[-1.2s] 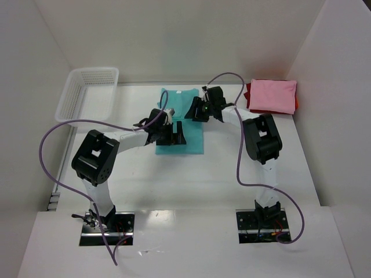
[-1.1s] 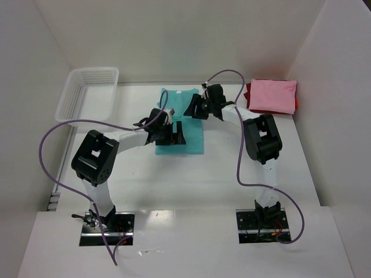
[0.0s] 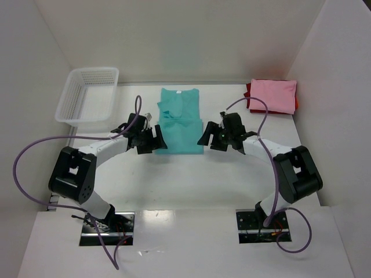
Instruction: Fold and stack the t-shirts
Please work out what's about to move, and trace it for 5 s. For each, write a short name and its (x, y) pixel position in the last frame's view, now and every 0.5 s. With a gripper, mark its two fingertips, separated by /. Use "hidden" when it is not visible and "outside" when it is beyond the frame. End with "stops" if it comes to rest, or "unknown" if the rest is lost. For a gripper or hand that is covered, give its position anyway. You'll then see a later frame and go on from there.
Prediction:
teal t-shirt: (180, 122) (180, 122) (180, 122) (180, 122) (180, 122) (180, 125) (180, 128) (180, 132) (180, 134) (183, 129) (181, 125)
robot's left gripper: (152, 151)/(166, 147) (152, 153)/(164, 149) (156, 150)/(164, 147) (155, 151)/(163, 148) (153, 154)/(161, 151) (156, 153)/(159, 152) (157, 153)/(157, 153) (156, 159)/(156, 159) (155, 142)/(155, 142) (159, 124)/(159, 124) (157, 115)/(157, 115)
robot's right gripper: (198, 143)/(210, 147) (198, 149)/(208, 152) (197, 148)/(205, 152) (197, 148)/(204, 151) (197, 148)/(204, 151) (199, 150)/(201, 151) (200, 151)/(200, 151) (202, 157)/(202, 157) (204, 147)/(204, 147) (207, 124)/(207, 124) (201, 114)/(201, 114)

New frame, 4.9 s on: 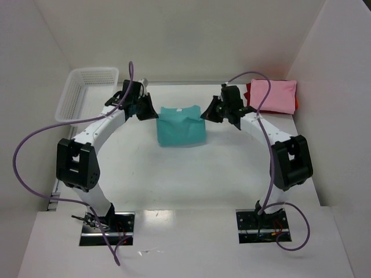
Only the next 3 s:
robot's left gripper: (158, 116)/(158, 116) (157, 106)/(157, 106) (159, 108)/(160, 108) (148, 100)/(158, 97) (174, 114)/(175, 114) (169, 113)/(172, 113) (162, 105)/(166, 105)
robot's right gripper: (202, 116)/(202, 116) (200, 104)/(200, 104) (197, 107)/(200, 108) (201, 97)/(204, 99) (193, 106)/(193, 106) (192, 116)/(192, 116) (196, 109)/(196, 109)

